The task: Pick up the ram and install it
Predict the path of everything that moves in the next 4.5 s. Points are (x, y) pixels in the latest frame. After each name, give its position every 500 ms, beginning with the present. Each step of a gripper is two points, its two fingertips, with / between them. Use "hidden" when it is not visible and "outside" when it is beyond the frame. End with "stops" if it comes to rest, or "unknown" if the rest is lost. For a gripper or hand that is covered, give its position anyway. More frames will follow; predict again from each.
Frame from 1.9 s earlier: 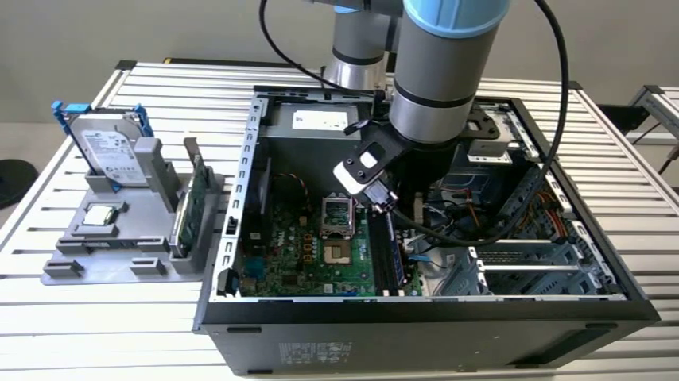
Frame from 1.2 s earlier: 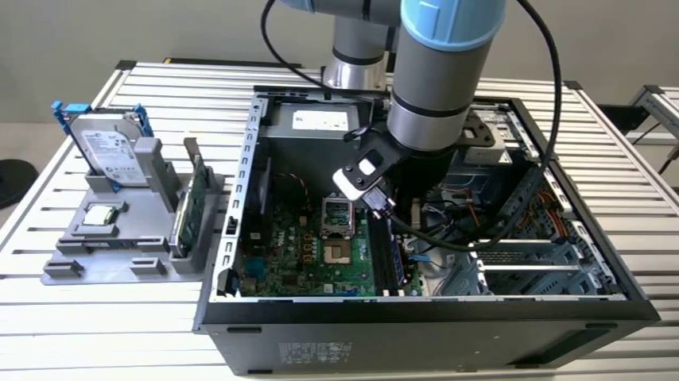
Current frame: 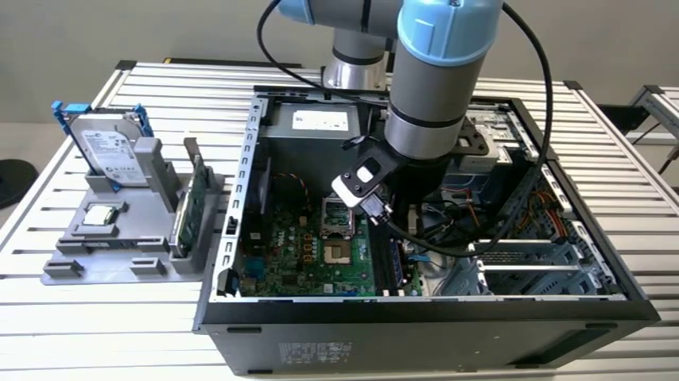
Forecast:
gripper: (397, 235)/(397, 235) (397, 235)/(397, 235) (396, 238)/(396, 238) (396, 238)/(396, 238) (398, 231)/(398, 231) (401, 222)/(401, 222) (405, 212)/(405, 212) (406, 207)/(406, 207) stops

